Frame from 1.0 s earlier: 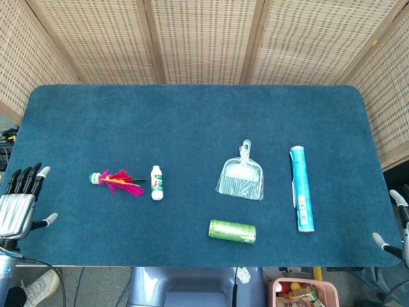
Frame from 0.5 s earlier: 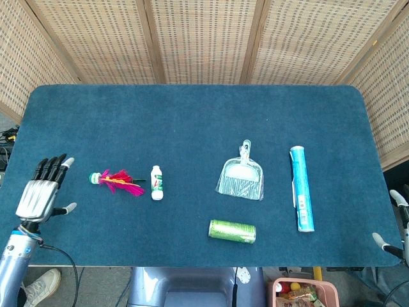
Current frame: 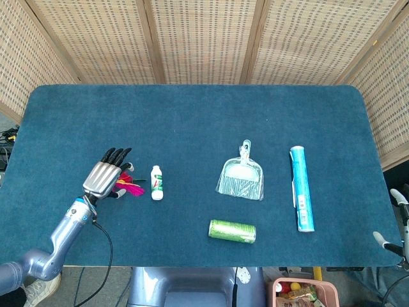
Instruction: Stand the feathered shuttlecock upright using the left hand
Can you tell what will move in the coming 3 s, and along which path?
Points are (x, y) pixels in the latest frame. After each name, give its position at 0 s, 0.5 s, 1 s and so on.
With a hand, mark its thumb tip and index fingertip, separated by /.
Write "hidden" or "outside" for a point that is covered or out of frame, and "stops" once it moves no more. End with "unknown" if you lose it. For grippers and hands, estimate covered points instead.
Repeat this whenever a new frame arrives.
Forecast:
pink feathered shuttlecock: (116, 181) (117, 181) (120, 181) (127, 180) (130, 179) (127, 180) (125, 180)
left robot hand: (125, 191)/(132, 170) (132, 185)/(134, 180) (135, 183)/(135, 182) (127, 179)/(127, 176) (118, 177)/(118, 173) (113, 185)/(113, 170) (106, 195)/(107, 162)

